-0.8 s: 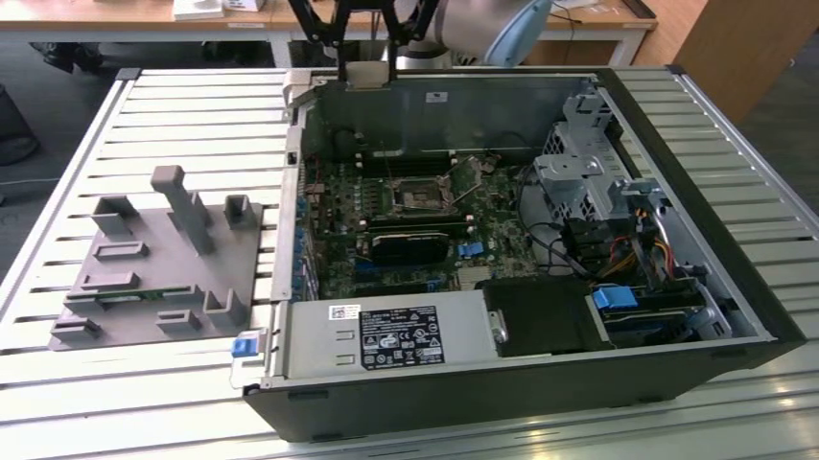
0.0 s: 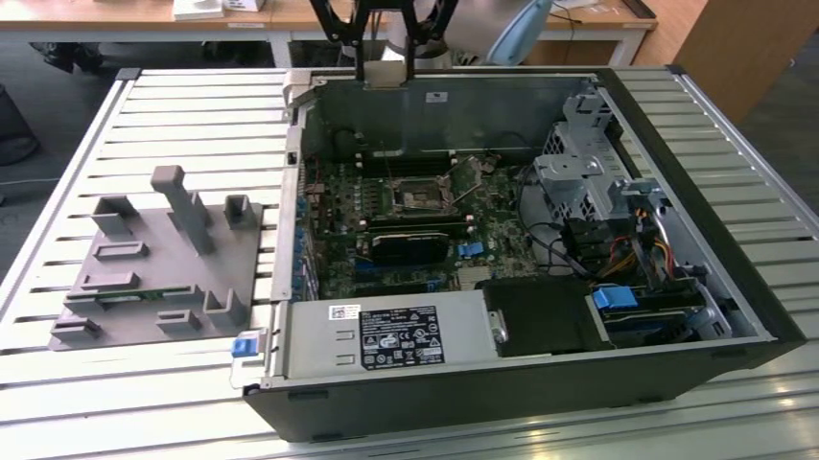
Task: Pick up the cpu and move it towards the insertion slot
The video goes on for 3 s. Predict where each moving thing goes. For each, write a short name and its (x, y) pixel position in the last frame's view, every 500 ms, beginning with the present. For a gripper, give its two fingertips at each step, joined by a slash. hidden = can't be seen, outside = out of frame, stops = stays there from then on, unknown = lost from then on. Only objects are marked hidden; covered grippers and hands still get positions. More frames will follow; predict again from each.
silver square CPU: (385, 74) (394, 74) (402, 73) (411, 73) (418, 73) (425, 71) (431, 70)
gripper: (406, 73)/(364, 74) (414, 73)/(373, 73) (423, 72)/(382, 73) (431, 72)/(390, 73) (438, 72)/(398, 73) (444, 72)/(404, 73) (450, 70)/(410, 70)

